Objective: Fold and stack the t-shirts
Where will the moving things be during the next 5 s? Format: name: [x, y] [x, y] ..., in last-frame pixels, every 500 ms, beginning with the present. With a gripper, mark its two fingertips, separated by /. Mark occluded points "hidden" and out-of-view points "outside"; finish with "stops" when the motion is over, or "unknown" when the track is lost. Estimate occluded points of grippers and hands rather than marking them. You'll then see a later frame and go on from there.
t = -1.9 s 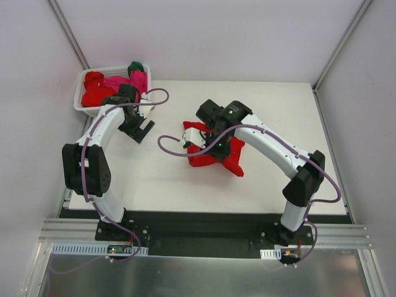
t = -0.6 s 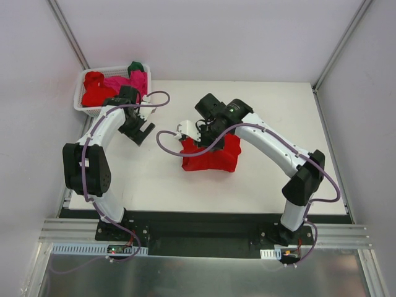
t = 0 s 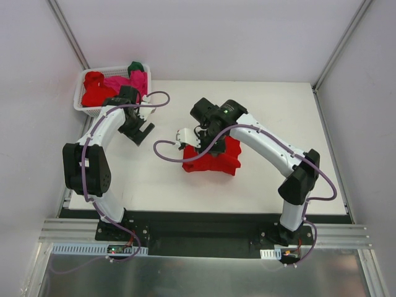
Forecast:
robot's left gripper: [123, 131]/[139, 144] [124, 130]/[141, 144] [125, 129]/[141, 143] [125, 129]/[141, 143] [126, 129]/[142, 143] [126, 130]/[142, 144] [127, 131]/[143, 144] [129, 131]/[144, 145] [131, 131]/[147, 145] [99, 148]/[119, 158] [98, 156]/[118, 166]
robot's right gripper: [214, 154]/[214, 154] [212, 159]/[212, 159] [214, 170]/[214, 170] [210, 154]/[210, 154] [212, 143]/[212, 143] [211, 136]/[211, 136] [211, 145]/[211, 126] [211, 141]/[214, 121] [194, 150]/[198, 133] [190, 150]/[193, 134] [187, 155]/[189, 139]

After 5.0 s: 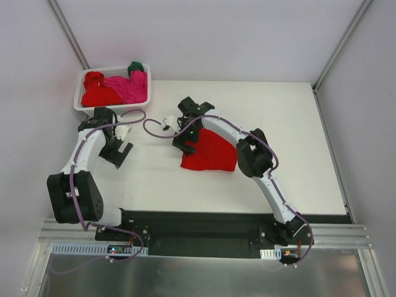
robot's left gripper: [98, 156]/[118, 166] [102, 149]/[122, 159] [110, 145]/[129, 156] [114, 141]/[133, 153] [114, 140]/[132, 151] [116, 133]/[134, 145] [130, 121]/[147, 135] [131, 123]/[147, 137] [96, 127]/[117, 137] [98, 135]/[119, 146] [98, 135]/[119, 145]
robot's right gripper: [187, 155]/[189, 139] [204, 136]/[208, 118] [222, 152]/[228, 135] [225, 153]/[231, 138] [232, 153]/[239, 137] [234, 138]/[241, 121] [229, 146]/[236, 130] [217, 155]/[223, 141] [219, 161]/[219, 146] [219, 159]/[216, 142] [217, 156]/[218, 140]

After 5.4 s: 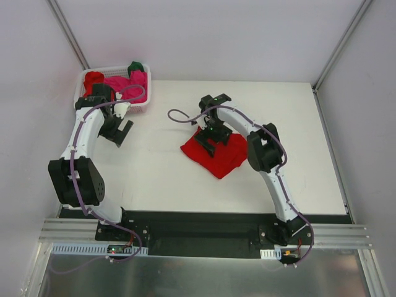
red t-shirt: [216, 150] [216, 150] [216, 150] [216, 150] [216, 150] [215, 150] [214, 148] [214, 147] [223, 156] [231, 165] [240, 175]
robot's left gripper: [99, 135]/[119, 145] [96, 140]/[117, 151] [94, 141]/[115, 152] [94, 141]/[115, 152] [96, 144]/[117, 155] [97, 145]/[117, 156] [97, 146]/[117, 156] [98, 144]/[118, 155] [100, 140]/[120, 151] [101, 140]/[121, 151] [103, 139]/[123, 151]
robot's right gripper: [213, 157]/[224, 146] [206, 149]/[222, 146] [226, 141]/[230, 123] [227, 145]/[216, 129] [230, 152]/[218, 138] [224, 159]/[211, 145] [221, 158]/[209, 145] [220, 154]/[206, 142] [232, 162]/[219, 150] [236, 173]/[226, 159] [245, 187]/[236, 175]

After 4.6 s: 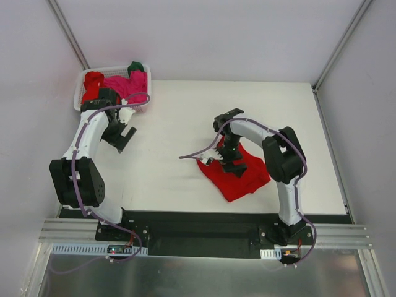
red t-shirt: [234, 170] [242, 177] [250, 168] [255, 167] [261, 166] [263, 166] [263, 166] [263, 166] [264, 166] [272, 165] [286, 172]
robot's left gripper: [101, 140]/[121, 151] [111, 133]/[129, 146] [143, 118]/[157, 134] [159, 119]/[171, 137] [142, 123]/[157, 137] [123, 112]/[141, 124] [124, 118]/[142, 130] [124, 118]/[142, 130] [124, 118]/[142, 130] [126, 119]/[143, 131] [131, 117]/[148, 130]
robot's right gripper: [239, 178]/[229, 165] [241, 181]/[237, 169] [244, 170]/[248, 160] [257, 163]/[264, 153] [253, 157]/[259, 143] [254, 157]/[259, 139] [255, 155]/[258, 136] [261, 161]/[263, 143] [262, 171]/[262, 154] [268, 168]/[268, 152] [288, 181]/[288, 164]

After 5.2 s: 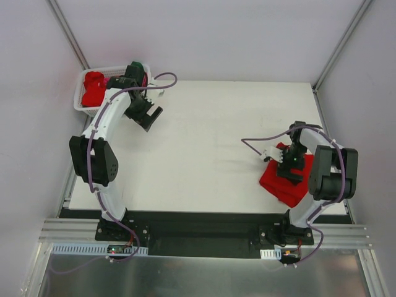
red t-shirt: [292, 175] [306, 170] [304, 172] [302, 174] [300, 176] stops
robot's left gripper: [132, 117]/[149, 130] [135, 116]/[151, 131] [136, 116]/[151, 132] [137, 116]/[152, 132] [137, 116]/[151, 132] [137, 116]/[152, 132] [137, 116]/[152, 132] [139, 117]/[153, 133] [141, 119]/[155, 136] stops
robot's right gripper: [294, 184]/[295, 167] [308, 182]/[309, 165] [303, 180]/[311, 167] [295, 186]/[306, 181] [292, 173]/[306, 168] [286, 167]/[301, 164] [298, 160]/[305, 144] [287, 181]/[287, 163] [294, 160]/[296, 142] [294, 175]/[294, 158] [292, 181]/[292, 164]

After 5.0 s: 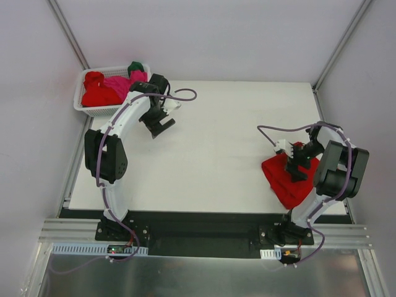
red t-shirt: [297, 176] [293, 163] [295, 171] [294, 179] [292, 179] [295, 177] [300, 179] [305, 181] [305, 182] stops
robot's right gripper: [292, 181]/[292, 164] [290, 169]/[288, 152] [287, 174]/[292, 161] [277, 176]/[288, 172] [271, 164]/[286, 165] [276, 161]/[291, 163] [287, 166]/[304, 169] [289, 169]/[306, 173] [291, 174]/[308, 177] [293, 176]/[310, 180] [301, 145]/[320, 140]

